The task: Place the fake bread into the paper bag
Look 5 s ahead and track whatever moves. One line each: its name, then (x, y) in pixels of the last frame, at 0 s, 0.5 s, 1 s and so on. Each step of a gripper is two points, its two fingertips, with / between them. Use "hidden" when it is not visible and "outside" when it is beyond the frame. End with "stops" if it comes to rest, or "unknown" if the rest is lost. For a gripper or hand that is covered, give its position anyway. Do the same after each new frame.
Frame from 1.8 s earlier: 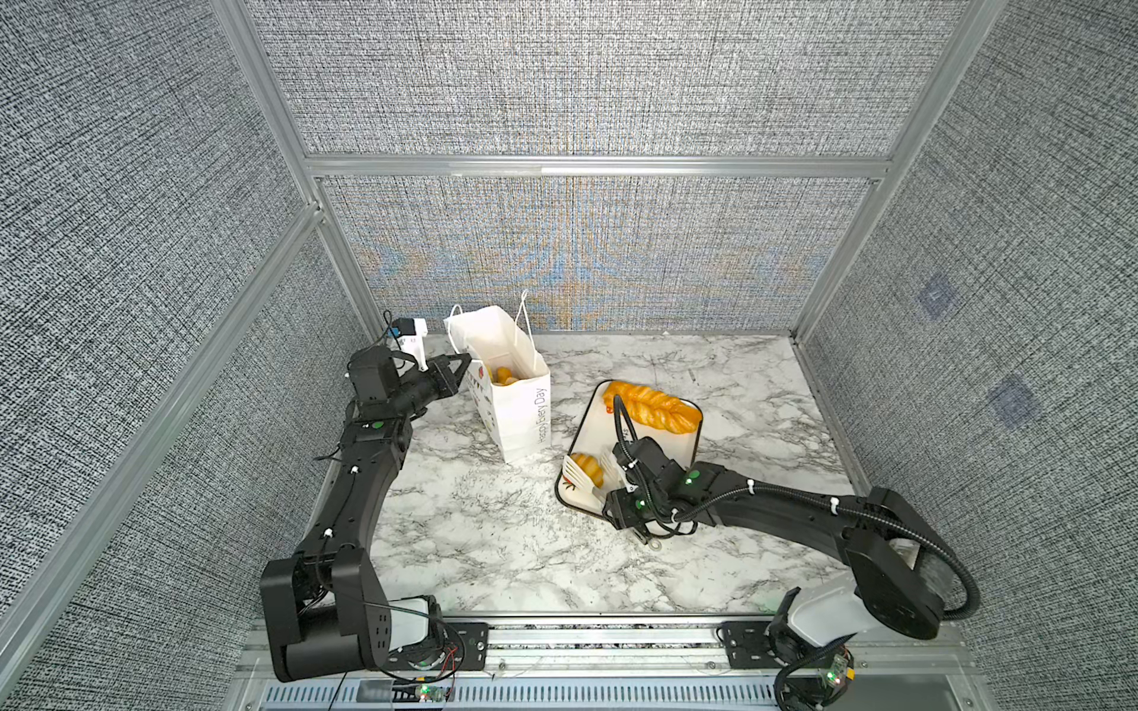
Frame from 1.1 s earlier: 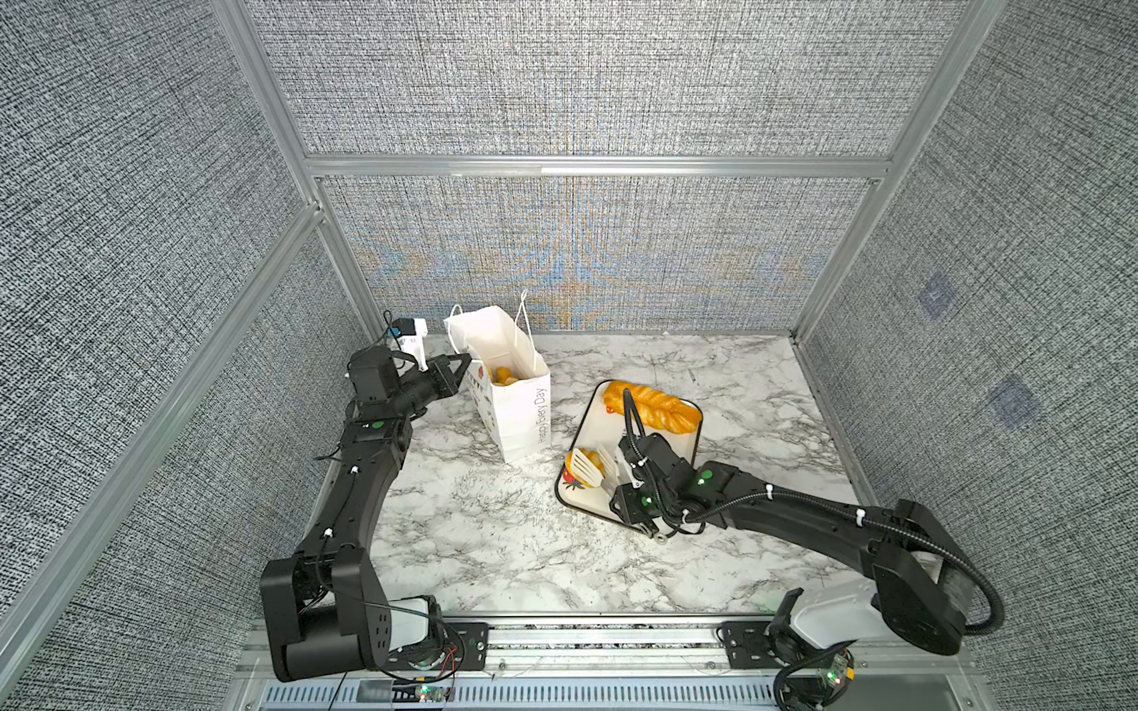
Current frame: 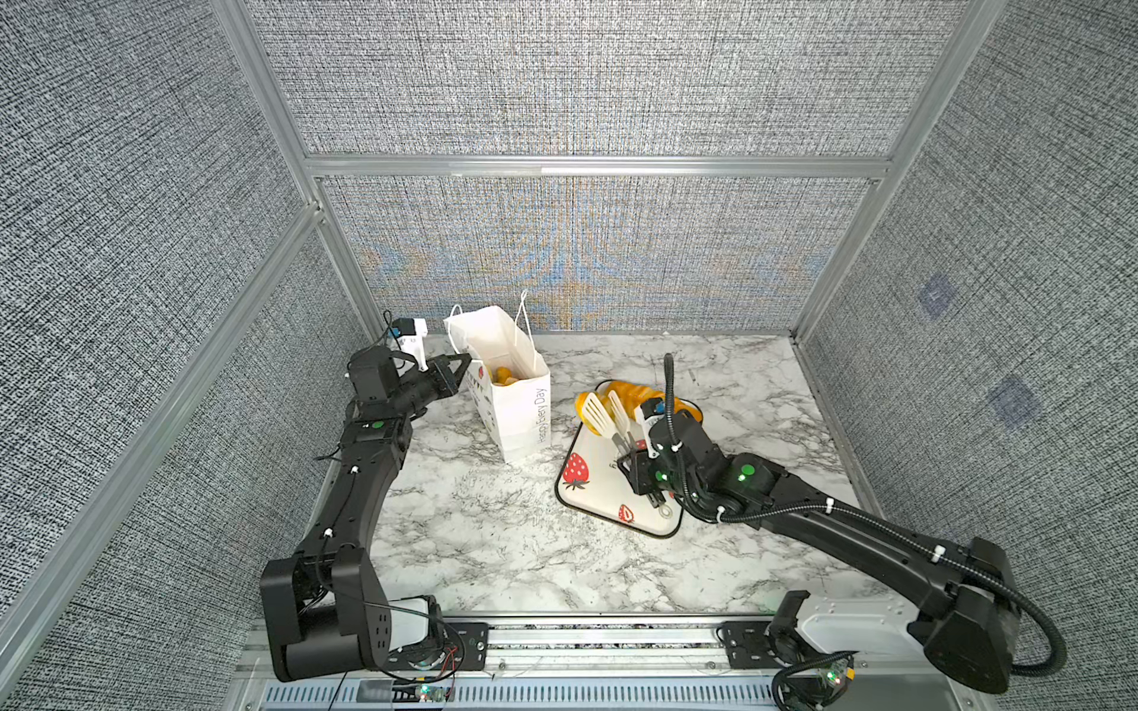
small round bread roll: (592, 409) (589, 382) (565, 367) (541, 354) (518, 346) (499, 339) (502, 344) (506, 348) (504, 366) (504, 376) (505, 377)
tongs with white slotted tips: (626, 448) (622, 427) (603, 411) (582, 396) (560, 387) (539, 377) (541, 380) (542, 381) (542, 378) (547, 367) (569, 352)
robot's right gripper: (619, 462)/(634, 460) (614, 441)/(628, 438) (598, 426)/(612, 423) (576, 420)/(589, 416) (554, 411)/(567, 405) (531, 397)/(544, 392) (534, 401)/(548, 396) (536, 401)/(553, 397) (534, 400)/(556, 394) (537, 389)/(558, 384) (559, 373)/(581, 367)

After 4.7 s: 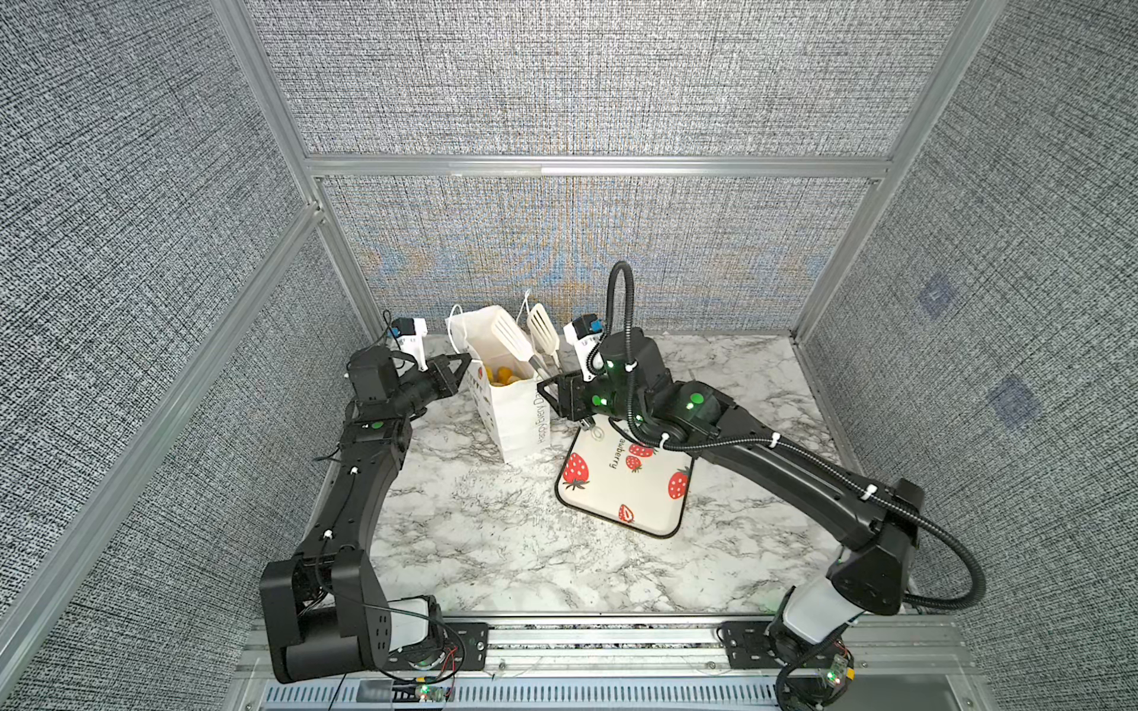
tongs with white slotted tips: (549, 363) (591, 350) (651, 352) (696, 367) (705, 389) (704, 406) (694, 412) (683, 418) (673, 429) (680, 415) (688, 412)
robot's right gripper: (540, 386)/(561, 380) (578, 369)/(601, 364) (641, 363)/(664, 363) (681, 382)/(703, 387) (688, 406)/(710, 413) (688, 423)/(708, 430) (680, 426)/(700, 433) (671, 435)/(690, 441) (661, 451)/(681, 455) (665, 432)/(687, 433) (679, 429)/(699, 430)

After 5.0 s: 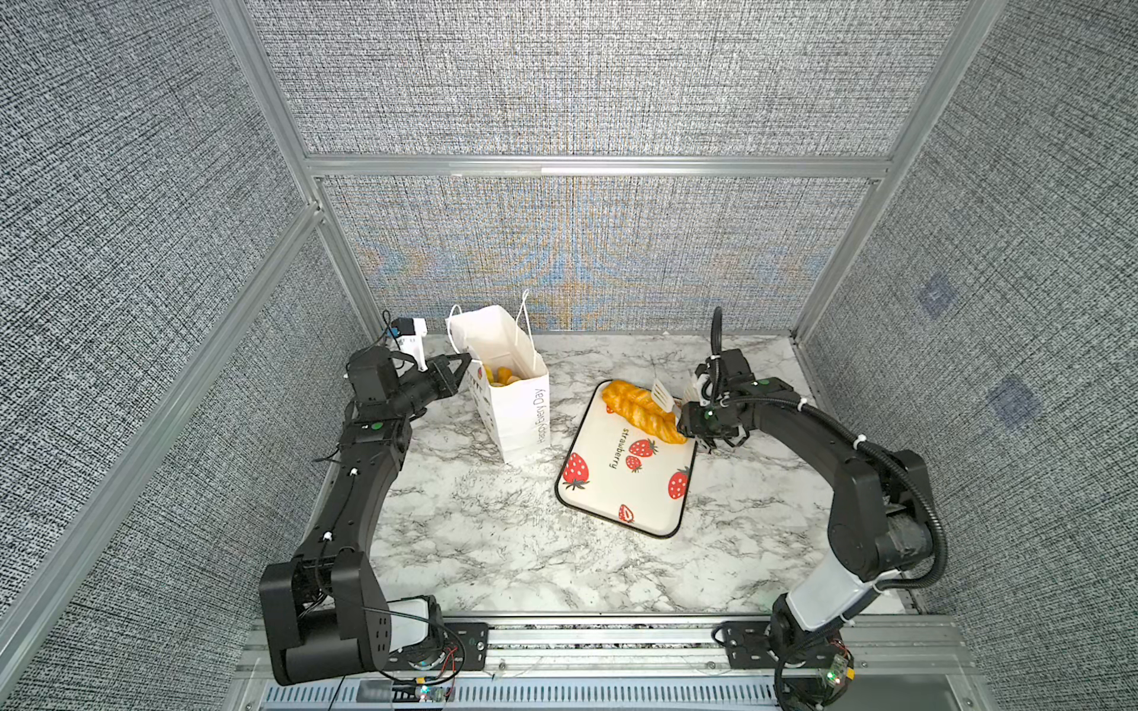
long braided bread loaf: (644, 412) (641, 412) (636, 413) (633, 414) (635, 414) (640, 413) (643, 399) (640, 368) (605, 336) (546, 316) (509, 307)
tongs with white slotted tips: (688, 412) (681, 414) (674, 420) (672, 423) (676, 423) (682, 423) (687, 413) (688, 389) (667, 364) (615, 343) (576, 335)
robot's right gripper: (679, 429)/(699, 430) (674, 432)/(693, 433) (666, 435)/(685, 436) (663, 442)/(680, 442) (668, 438)/(679, 438) (675, 438)/(684, 438) (682, 433)/(689, 433) (682, 407)/(690, 407) (660, 384)/(668, 382) (611, 363)/(619, 360) (570, 353)/(577, 351)

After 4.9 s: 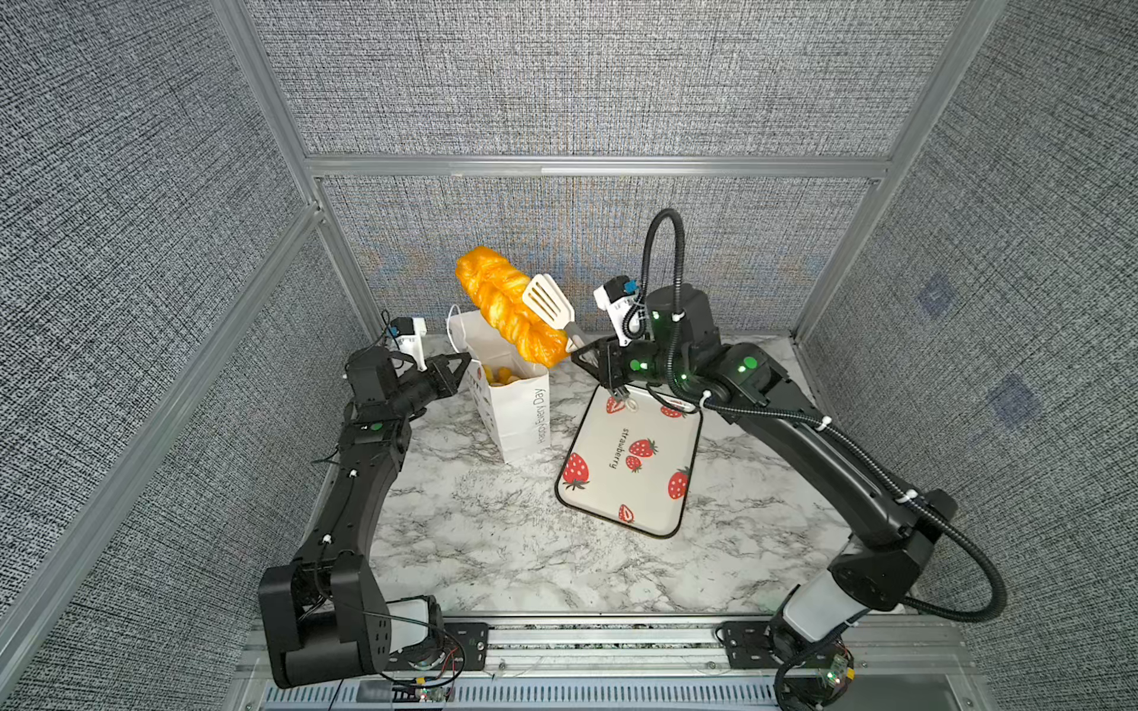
long braided bread loaf: (512, 308) (487, 305) (486, 312) (496, 326) (500, 332) (500, 340) (497, 346) stops
tongs with white slotted tips: (580, 336) (552, 332) (546, 338) (550, 348) (553, 352) (555, 354) (555, 349) (575, 343) (648, 346) (711, 372) (735, 394)
robot's left gripper: (469, 356)/(469, 356) (469, 355)/(470, 355) (470, 355)/(470, 355) (469, 355)/(470, 355) (469, 355)/(469, 355) (469, 355)/(469, 355) (469, 356)/(469, 356) (452, 353)/(470, 349) (426, 361)/(464, 353) (414, 391)/(455, 379) (408, 434)/(444, 410)
robot's right gripper: (574, 355)/(581, 353) (542, 349)/(549, 348) (537, 354)/(544, 354) (541, 367)/(549, 367) (548, 374)/(555, 373) (543, 374)/(560, 373) (545, 369)/(562, 367) (564, 362)/(582, 359) (635, 364)/(653, 363) (702, 388)/(720, 393) (724, 416)/(741, 423)

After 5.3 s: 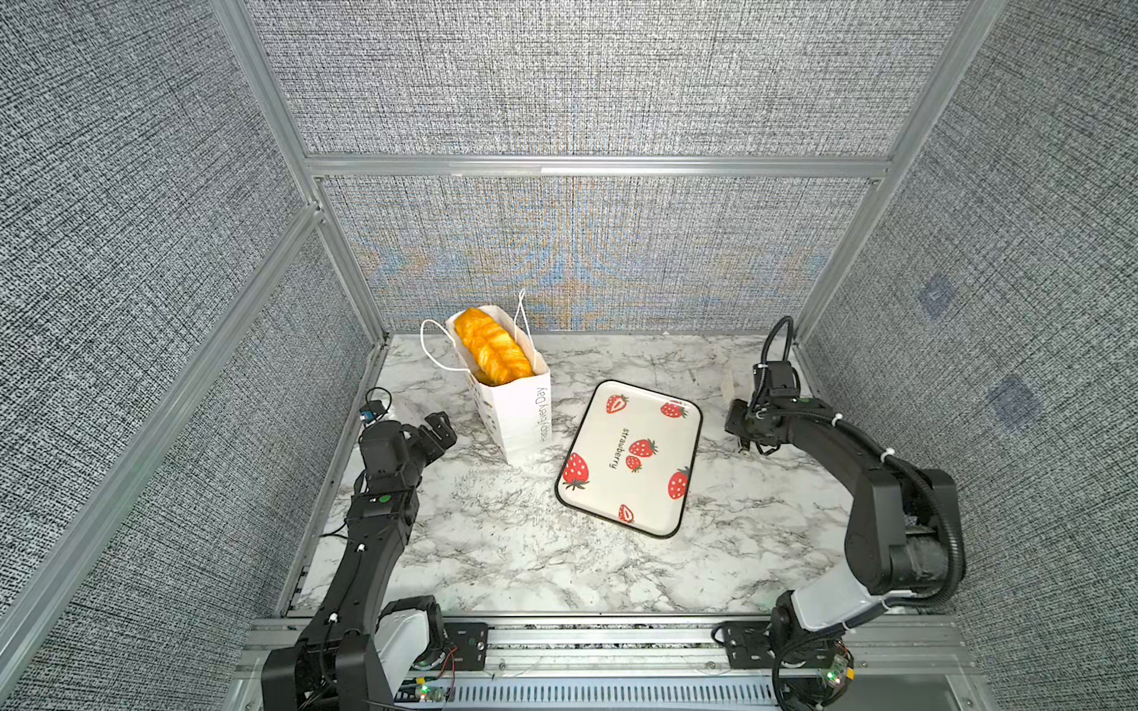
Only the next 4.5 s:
robot's left gripper: (409, 439)/(445, 415) (413, 440)/(449, 417) (419, 441)/(453, 418) (422, 438)/(456, 418) (420, 435)/(456, 415) (431, 424)/(474, 412) (433, 410)/(480, 410) (428, 430)/(474, 432) (415, 438)/(461, 436) (420, 429)/(465, 429)
robot's right gripper: (729, 422)/(746, 429) (724, 422)/(742, 427) (716, 427)/(737, 433) (712, 425)/(743, 433) (716, 417)/(752, 427) (728, 405)/(766, 415) (731, 418)/(776, 425) stops

